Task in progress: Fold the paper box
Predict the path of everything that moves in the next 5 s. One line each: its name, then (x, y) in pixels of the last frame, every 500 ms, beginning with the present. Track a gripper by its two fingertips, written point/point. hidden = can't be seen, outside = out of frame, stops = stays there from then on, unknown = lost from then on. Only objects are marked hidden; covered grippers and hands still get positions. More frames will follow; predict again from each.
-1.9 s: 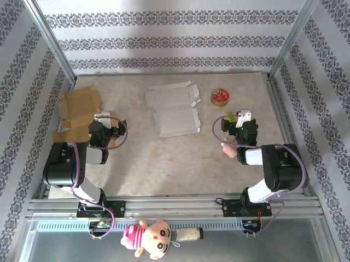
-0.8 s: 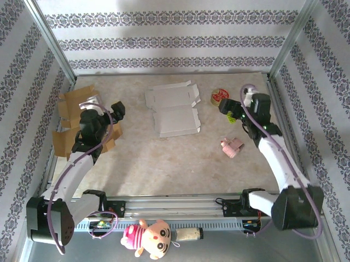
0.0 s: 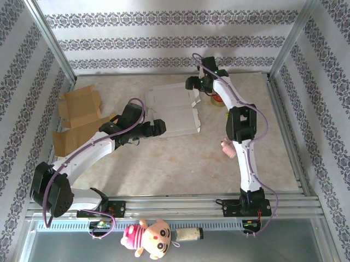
white and blue paper box: (174, 109) (173, 109) (172, 113) (179, 129) (177, 129) (176, 129) (179, 131) (180, 132) (184, 127) (189, 120) (189, 120)
robot's left gripper: (146, 132)/(164, 128) (142, 131)/(160, 126) (131, 131)/(148, 122) (130, 126)/(143, 120) (145, 128)/(147, 127) (149, 112)/(149, 112) (155, 110)/(155, 110) (157, 110)/(157, 110) (144, 103)/(155, 106) (157, 111)/(160, 105) (161, 95)/(161, 94)
robot's right gripper: (189, 87)/(202, 89) (192, 92)/(200, 94) (195, 98)/(195, 98) (201, 109)/(201, 109) (199, 115)/(199, 115) (196, 95)/(206, 92) (191, 106)/(194, 96) (188, 107)/(188, 104) (191, 100)/(191, 100) (187, 98)/(187, 98) (187, 98)/(187, 98)

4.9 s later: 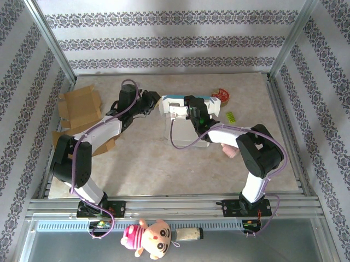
robot's left gripper: (160, 99)/(161, 97) (166, 98)/(168, 96) (171, 99)/(172, 98) (159, 103)/(164, 100) (159, 123)/(164, 123) (165, 118)/(173, 118) (170, 116)/(176, 117) (165, 114)/(172, 115) (173, 115)/(177, 115) (170, 118)/(177, 119) (147, 103)/(156, 105)
robot's right gripper: (187, 98)/(187, 97) (188, 98)/(188, 98) (188, 99)/(188, 99) (189, 99)/(189, 99) (189, 100)/(189, 100) (190, 102)/(190, 102) stops

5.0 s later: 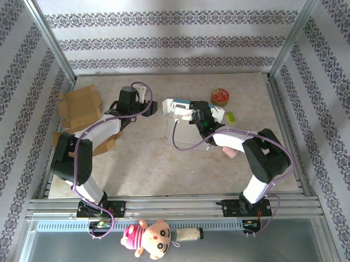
white and blue paper box: (189, 122) (189, 124) (187, 127) (185, 131) (186, 132) (185, 130) (185, 133) (185, 135) (185, 136) (184, 135) (184, 133)
robot's left gripper: (147, 103)/(156, 105) (161, 100)/(166, 102) (166, 104)/(166, 104) (169, 103)/(169, 103) (174, 105)/(174, 105) (175, 101)/(175, 101) (178, 104)/(178, 104) (176, 109)/(176, 109) (179, 107)/(179, 107) (184, 103)/(185, 103) (184, 107)/(186, 107)
robot's right gripper: (192, 104)/(192, 104) (192, 104)/(192, 104) (185, 112)/(187, 103) (192, 97)/(203, 91) (193, 106)/(201, 109) (191, 111)/(197, 114) (191, 114)/(196, 115) (193, 113)/(199, 112) stops

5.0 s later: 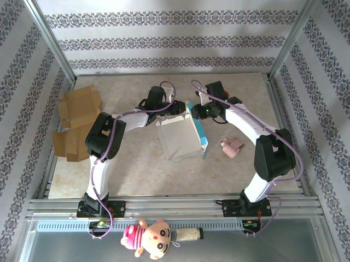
white and blue paper box: (184, 133) (184, 133) (184, 133) (183, 134) (178, 134) (188, 137) (188, 137) (188, 137) (188, 139) (189, 125) (193, 132)
robot's left gripper: (184, 107)/(186, 107) (174, 101)/(180, 104) (175, 98)/(179, 105) (186, 104)/(188, 109) (188, 111)/(189, 113) (190, 110)/(190, 110) (184, 111)/(186, 112) (174, 105)/(180, 109) (172, 107)/(180, 112) (155, 100)/(167, 106) (163, 110)/(168, 114)
robot's right gripper: (194, 113)/(200, 112) (194, 113)/(200, 112) (194, 113)/(200, 112) (194, 114)/(200, 112) (193, 114)/(201, 112) (192, 115)/(200, 114) (213, 120)/(224, 121) (212, 132)/(221, 132) (216, 136)/(218, 136) (210, 103)/(210, 102) (205, 109)/(205, 109)

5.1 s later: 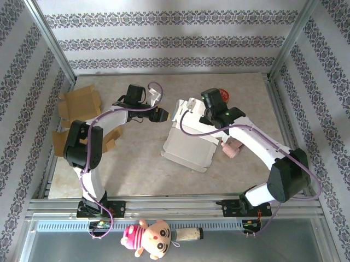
white and blue paper box: (194, 135) (194, 135) (196, 138) (197, 140) (200, 142) (200, 143) (200, 142) (200, 142) (201, 142) (202, 146) (204, 147)
robot's left gripper: (165, 113)/(170, 116) (172, 113)/(175, 115) (173, 118)/(175, 121) (175, 124)/(176, 128) (174, 127)/(175, 131) (171, 126)/(172, 130) (167, 121)/(170, 126) (173, 124)/(174, 129) (175, 128)/(176, 133) (176, 134)/(177, 138) (180, 135)/(182, 141)
robot's right gripper: (205, 109)/(205, 109) (203, 109)/(203, 109) (200, 112)/(200, 112) (200, 113)/(200, 112) (201, 118)/(201, 118) (200, 118)/(200, 118) (200, 117)/(200, 117) (199, 118)/(199, 117) (199, 118)/(199, 118) (200, 123)/(200, 123) (202, 125)/(202, 125)

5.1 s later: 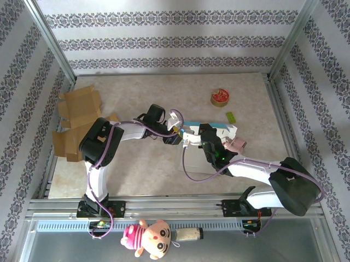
white and blue paper box: (204, 147) (202, 143) (200, 142) (199, 141) (199, 141) (199, 142) (197, 145) (192, 150) (187, 151) (184, 145) (183, 140)
robot's left gripper: (180, 134)/(183, 140) (182, 126)/(186, 129) (181, 125)/(186, 128) (181, 124)/(184, 126) (181, 123)/(184, 124) (182, 122)/(183, 122) (184, 128)/(184, 128) (182, 130)/(182, 130) (182, 126)/(183, 128) (177, 121)/(180, 125) (171, 115)/(171, 115)
robot's right gripper: (202, 125)/(202, 125) (202, 125)/(202, 125) (200, 124)/(200, 124) (199, 124)/(199, 123) (199, 125)/(199, 124) (195, 134)/(199, 123) (199, 126)/(213, 116) (197, 123)/(205, 125) (195, 129)/(202, 130) (195, 127)/(204, 129) (205, 112)/(216, 116)

